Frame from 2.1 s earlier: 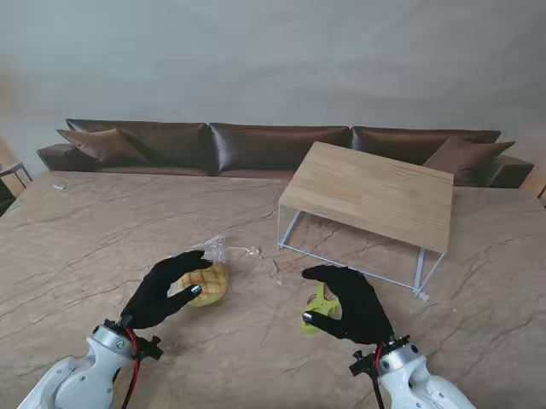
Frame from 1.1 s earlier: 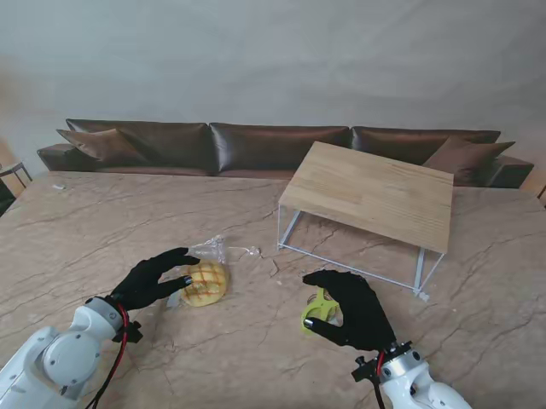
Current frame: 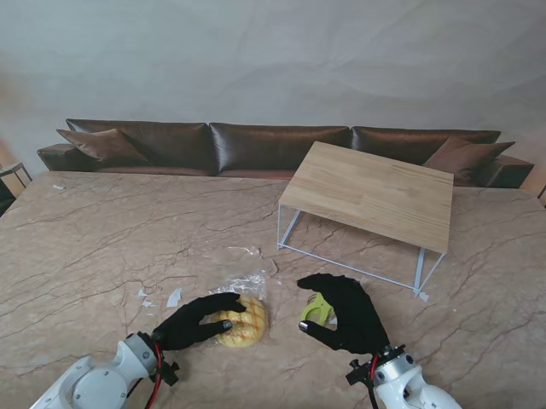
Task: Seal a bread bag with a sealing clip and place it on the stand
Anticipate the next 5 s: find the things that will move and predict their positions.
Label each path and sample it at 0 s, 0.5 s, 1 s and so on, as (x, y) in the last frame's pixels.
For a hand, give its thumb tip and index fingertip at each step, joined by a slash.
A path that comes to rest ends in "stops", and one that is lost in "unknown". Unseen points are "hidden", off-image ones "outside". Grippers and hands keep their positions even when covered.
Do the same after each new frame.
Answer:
bread in clear plastic bag: (241, 314) (248, 317) (248, 317) (248, 317) (248, 317) (248, 316) (247, 311) (248, 305) (252, 303) (255, 307) (257, 308)
left hand: (230, 325)/(245, 308) (227, 303)/(240, 280) (214, 285)/(206, 237) (228, 289)/(224, 252) (234, 284)/(236, 269) (236, 274)/(236, 265) (233, 266)/(232, 257) (232, 264)/(230, 256) (229, 263)/(232, 257) (214, 248)/(221, 235) (228, 255)/(237, 244)
right hand: (300, 325)/(299, 283) (305, 322)/(302, 280) (305, 322)/(303, 281) (304, 322)/(301, 281) (300, 319)/(299, 280) (296, 306)/(298, 266) (276, 281)/(280, 247) (261, 262)/(259, 249) (264, 258)/(261, 246) (269, 266)/(262, 262) (271, 274)/(259, 273)

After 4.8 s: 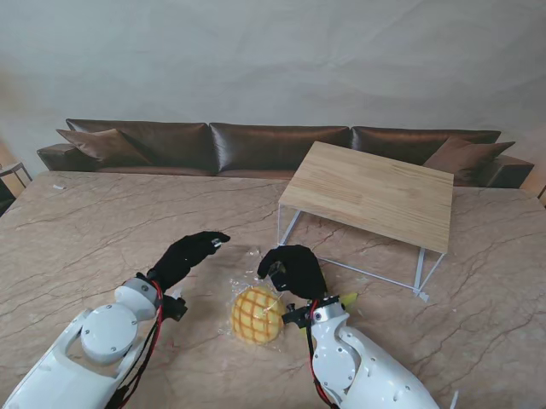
green sealing clip: (324, 306) (324, 306) (324, 306) (324, 306) (324, 306) (324, 306) (324, 306) (324, 306) (327, 305) (337, 309) (346, 312)
left hand: (219, 244)/(229, 239) (243, 274)/(251, 254) (245, 280)/(246, 268) (242, 274)/(244, 265) (241, 276)/(245, 267) (241, 279)/(243, 269) (239, 276)/(241, 266) stops
right hand: (271, 274)/(259, 273) (271, 274)/(259, 273) (271, 275)/(259, 276) (286, 302)/(272, 280) (264, 302)/(257, 256) (264, 279)/(257, 270) (309, 297)/(294, 273) (325, 317)/(299, 282) (330, 320)/(305, 291) (330, 328)/(315, 293) (333, 335)/(321, 295)

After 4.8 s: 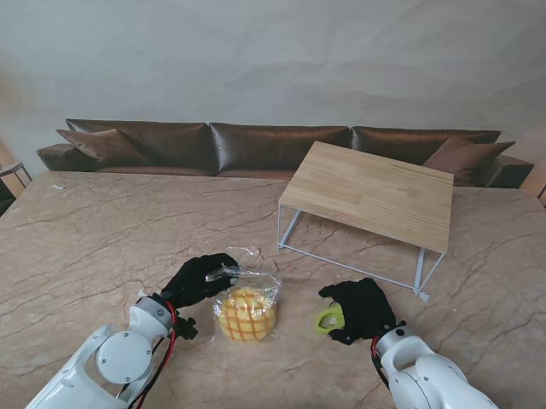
green sealing clip: (343, 311) (350, 313) (355, 315) (356, 315) (356, 315) (356, 314) (352, 309) (346, 311) (343, 315) stops
right hand: (330, 333)/(321, 293) (337, 339)/(322, 299) (352, 342)/(331, 303) (368, 342)/(341, 305) (367, 341)/(339, 305) (360, 338)/(333, 305) (350, 329)/(327, 299) (335, 324)/(319, 293) (330, 329)/(320, 291) (338, 339)/(327, 297) (341, 346)/(328, 300)

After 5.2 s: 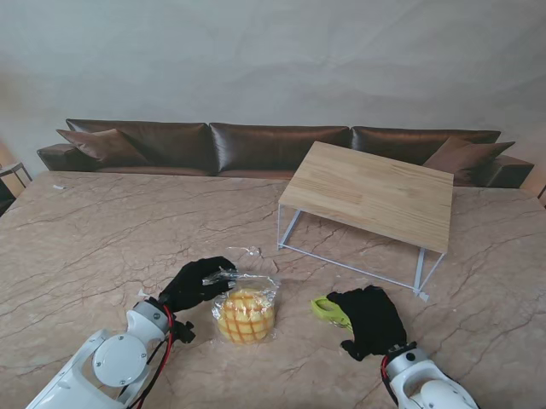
green sealing clip: (343, 314) (343, 309) (342, 305) (342, 306) (338, 303) (338, 299) (330, 303) (325, 300) (323, 304) (338, 313) (325, 278)
left hand: (234, 282)/(235, 270) (234, 283)/(235, 271) (233, 283)/(235, 271) (232, 284)/(233, 271) (230, 284)/(232, 271) (230, 284)/(232, 272) (230, 285)/(232, 273) (231, 286)/(233, 273) (231, 286)/(233, 273) (234, 287)/(236, 274) (241, 290)/(244, 277)
right hand: (342, 344)/(328, 297) (346, 333)/(330, 293) (346, 323)/(333, 287) (342, 320)/(333, 291) (330, 317)/(328, 292) (334, 313)/(325, 289) (329, 317)/(318, 293) (324, 315)/(315, 291) (322, 319)/(314, 295) (338, 325)/(329, 298) (331, 291)/(319, 261)

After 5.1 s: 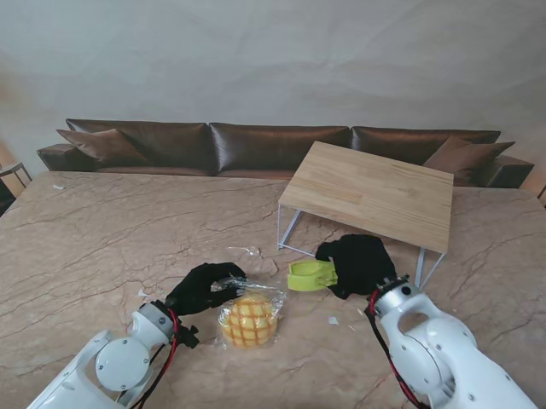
bread in clear plastic bag: (249, 314) (249, 314) (248, 314) (247, 314) (247, 315) (247, 315) (245, 315) (248, 316) (250, 313) (252, 308) (261, 301)
green sealing clip: (323, 273) (292, 266) (276, 277) (270, 283) (270, 284) (272, 281) (275, 276) (281, 279) (285, 277) (286, 273) (289, 265)
left hand: (242, 291)/(245, 277) (242, 291)/(245, 277) (241, 290)/(244, 276) (241, 290)/(244, 276) (241, 290)/(244, 276) (241, 290)/(243, 276) (238, 289)/(241, 275) (245, 291)/(247, 277) (247, 290)/(250, 276) (248, 288)/(250, 274) (243, 284)/(247, 266)
right hand: (330, 287)/(317, 256) (304, 277)/(286, 246) (291, 285)/(268, 255) (285, 291)/(260, 261) (285, 293)/(261, 262) (283, 298)/(257, 257) (323, 307)/(318, 258) (305, 326)/(301, 286) (284, 327)/(289, 295) (266, 322)/(279, 297) (263, 305)/(279, 288)

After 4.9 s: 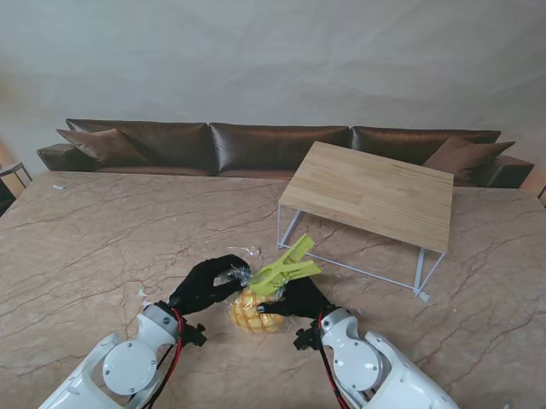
bread in clear plastic bag: (257, 304) (282, 288) (320, 243) (350, 204) (361, 193) (367, 190) (366, 196) (365, 200) stops
green sealing clip: (284, 268) (312, 249) (357, 202) (392, 164) (404, 154) (412, 154) (412, 168) (414, 182) stops
left hand: (245, 283)/(248, 269) (234, 288)/(240, 250) (230, 294)/(237, 257) (227, 295)/(234, 259) (221, 292)/(227, 258) (217, 291)/(223, 258) (217, 291)/(223, 258) (218, 291)/(224, 258) (222, 290)/(228, 258) stops
right hand: (258, 308)/(275, 291) (284, 291)/(300, 274) (320, 246)/(341, 230) (349, 205)/(372, 192) (360, 191)/(383, 183) (370, 186)/(390, 181) (378, 186)/(393, 196) (399, 198)/(410, 212) (392, 229)/(399, 221) (357, 270)/(363, 235) (324, 302)/(329, 254)

